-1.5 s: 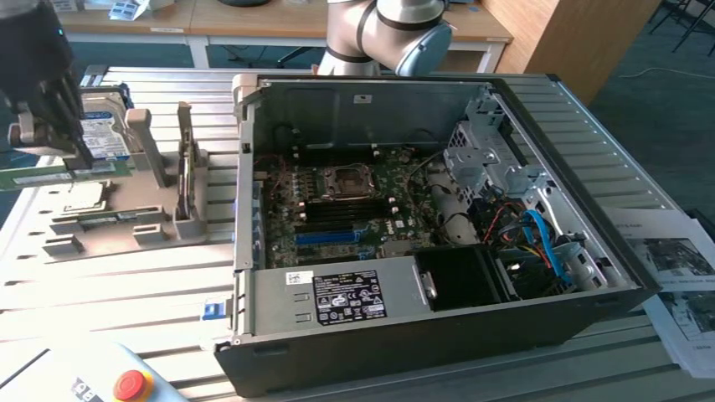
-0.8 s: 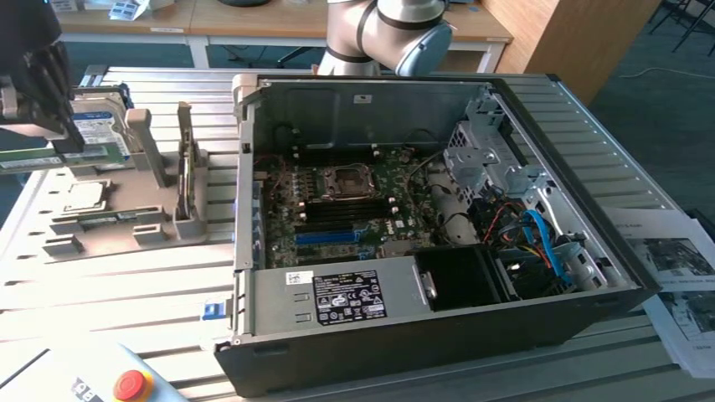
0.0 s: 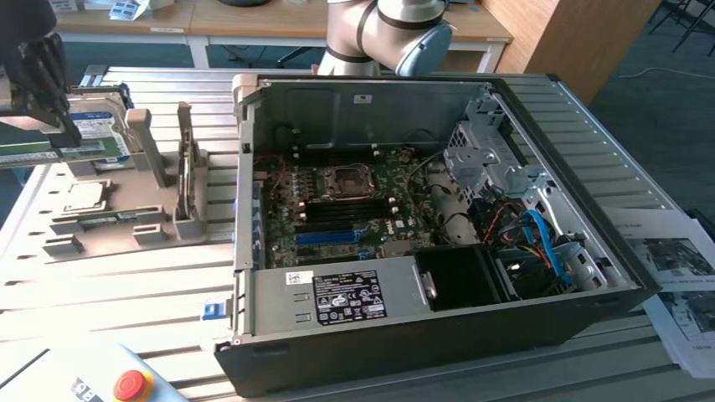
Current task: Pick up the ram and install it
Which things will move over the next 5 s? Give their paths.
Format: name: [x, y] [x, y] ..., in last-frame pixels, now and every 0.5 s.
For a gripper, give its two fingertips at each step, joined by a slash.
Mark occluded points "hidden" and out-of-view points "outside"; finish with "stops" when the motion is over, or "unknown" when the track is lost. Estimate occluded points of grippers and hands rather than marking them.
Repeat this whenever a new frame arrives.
green RAM stick: [47, 151] [46, 149] [44, 147] [43, 144] [41, 143] [40, 142] [43, 142] [51, 141] stops
gripper: [73, 145]/[73, 146] [73, 144]/[73, 145] [73, 143]/[72, 144] [71, 139]/[70, 140] [68, 135]/[68, 136] [68, 135]/[68, 136] [71, 135]/[70, 136] [79, 135]/[79, 136] stops

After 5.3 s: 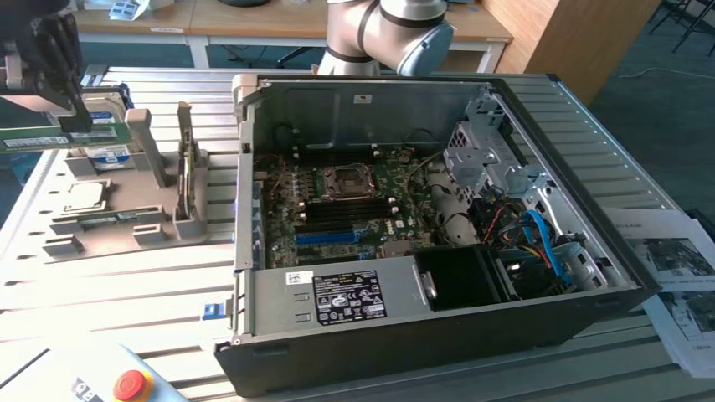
green RAM stick: [56, 137] [61, 136] [65, 135] [70, 135] [73, 134] [75, 134] [84, 134] [94, 134] [105, 134] [116, 134] [127, 134]
gripper: [84, 130]/[84, 131] [91, 129]/[91, 130] [98, 128]/[98, 129] [103, 127]/[102, 128] [103, 127]/[102, 128] [105, 127]/[105, 128] [113, 127]/[113, 128] [123, 127]/[123, 128] [135, 127]/[134, 128] [146, 127]/[146, 128] [158, 127]/[157, 128]

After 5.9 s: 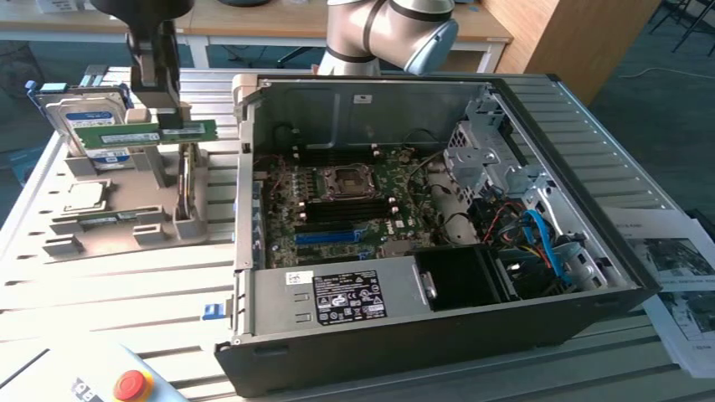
green RAM stick: [147, 134] [151, 134] [155, 134] [160, 134] [175, 134] [189, 134] [203, 134] [217, 134] [232, 134] [246, 134] [260, 134]
gripper: [175, 127]/[175, 128] [176, 127]/[176, 128] [177, 127]/[177, 128] [187, 127]/[187, 128] [201, 127]/[201, 128] [215, 127]/[215, 128] [228, 127]/[228, 128] [242, 127]/[242, 128] [256, 127]/[256, 128] [270, 127]/[270, 128] [283, 127]/[284, 128]

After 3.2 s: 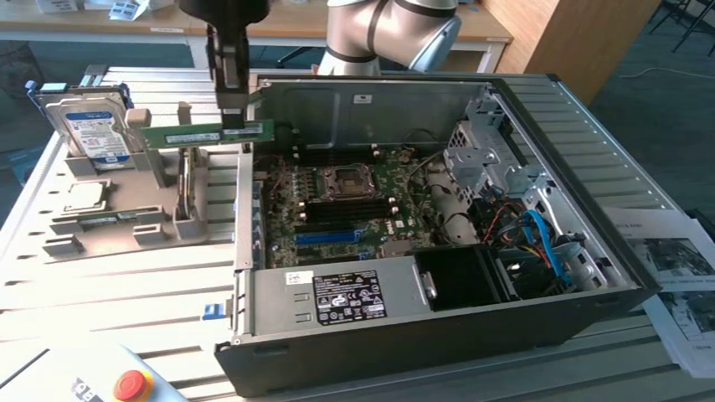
green RAM stick: [209, 134] [223, 134] [237, 134] [252, 134] [266, 134] [279, 134] [292, 135] [305, 135] [319, 135] [327, 135] [334, 135]
gripper: [234, 127]/[234, 128] [248, 127]/[248, 128] [262, 127]/[262, 128] [275, 127]/[276, 128] [289, 127]/[289, 128] [302, 127]/[302, 128] [315, 127]/[315, 128] [328, 126]/[328, 127] [341, 126]/[341, 127] [354, 126]/[354, 127] [366, 126]/[367, 127]

